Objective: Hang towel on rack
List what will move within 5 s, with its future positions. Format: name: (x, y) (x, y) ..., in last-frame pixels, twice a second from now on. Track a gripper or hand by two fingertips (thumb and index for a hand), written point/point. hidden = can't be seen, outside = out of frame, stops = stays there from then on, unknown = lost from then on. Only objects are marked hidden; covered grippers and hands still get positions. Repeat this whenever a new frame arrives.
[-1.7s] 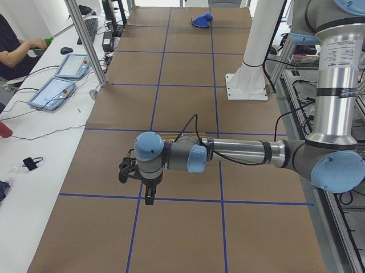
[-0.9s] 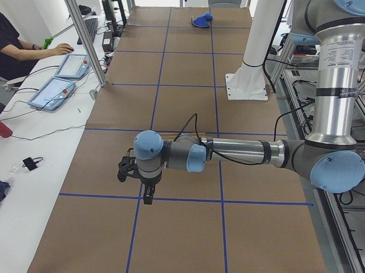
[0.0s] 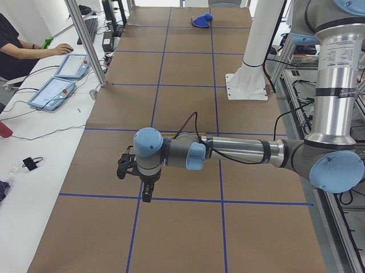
blue and grey towel: (202, 20) (202, 20) (202, 20) (202, 20) (202, 20) (202, 20) (201, 20) (195, 19) (189, 18) (177, 20) (166, 22)
hand on the right: (68, 47)/(74, 49) (67, 47)/(73, 49) (67, 47)/(72, 49) (68, 48)/(74, 50) (68, 48)/(74, 50) (68, 48)/(74, 50) (68, 48)/(74, 50) (68, 48)/(74, 50) (67, 47)/(73, 50) (60, 46)/(65, 48) (53, 44)/(58, 46)
hand on the left: (45, 46)/(48, 48) (45, 43)/(48, 42) (54, 37)/(58, 34) (83, 26)/(89, 22) (85, 26)/(92, 23) (86, 26)/(93, 23) (81, 28)/(88, 25) (60, 40)/(64, 40) (44, 49)/(46, 51) stops
robot's left gripper: (149, 198)/(153, 177) (148, 199)/(152, 179) (147, 199)/(152, 179) (147, 199)/(152, 178) (147, 198)/(152, 178) (146, 197)/(151, 177) (146, 197)/(151, 177) (144, 195)/(150, 175) (130, 174)/(135, 154) (128, 136)/(130, 119) (142, 99)/(140, 85)
robot's right gripper: (183, 1)/outside (184, 3)/outside (191, 7)/(190, 2) (198, 12)/(196, 8) (200, 19)/(198, 14) (201, 21)/(198, 17) (199, 22)/(198, 20) (197, 19)/(197, 19) (189, 12)/(189, 12) (178, 9)/(177, 9) (168, 16)/(167, 15)

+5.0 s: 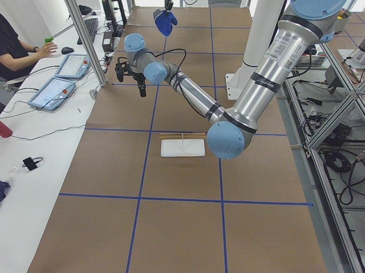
blue and grey towel: (165, 22) (171, 35) (177, 47) (181, 52) hidden hidden hidden hidden (175, 83) hidden hidden
hand on the right: (52, 44)/(57, 46) (47, 49)/(51, 51) (42, 54)/(45, 57) (42, 54)/(44, 57) (42, 54)/(44, 57) (42, 54)/(44, 57) (42, 54)/(44, 57) outside outside outside outside
robot's left gripper: (143, 97)/(142, 83) (153, 80)/(150, 67) (161, 69)/(156, 55) (167, 61)/(162, 48) (168, 58)/(163, 45) (165, 54)/(164, 52) (164, 53)/(164, 53) (161, 54)/(161, 53) (162, 61)/(162, 61) (166, 77)/(166, 77) (175, 102)/(175, 102)
robot's right gripper: (167, 17)/(167, 17) (169, 34)/(168, 34) (176, 44)/(175, 44) (179, 49)/(179, 49) (180, 50)/(180, 50) (181, 51)/(181, 50) (181, 50)/(181, 50) (182, 50)/(180, 46) (176, 40)/(174, 35) (172, 34)/(172, 29) (171, 35)/(171, 29)

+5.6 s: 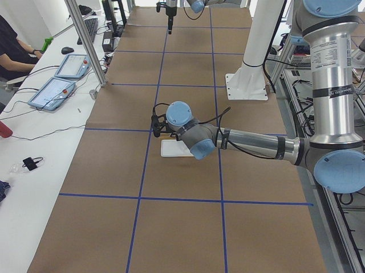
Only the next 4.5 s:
robot's left gripper: (177, 130)/(177, 130) (182, 149)/(182, 149) (183, 157)/(183, 156) (175, 166)/(176, 149) (161, 179)/(162, 160) (148, 197)/(153, 177) (143, 203)/(149, 183) (142, 210)/(149, 190) (144, 205)/(150, 184) (147, 202)/(152, 181)
robot's right gripper: (170, 35)/(170, 29) (170, 35)/(170, 29) (170, 35)/(170, 29) (171, 35)/(171, 29) (170, 32)/(171, 26) (167, 18)/(167, 13) (171, 8)/(171, 3) (178, 5)/(178, 0) (182, 5)/(183, 0) (182, 4)/outside

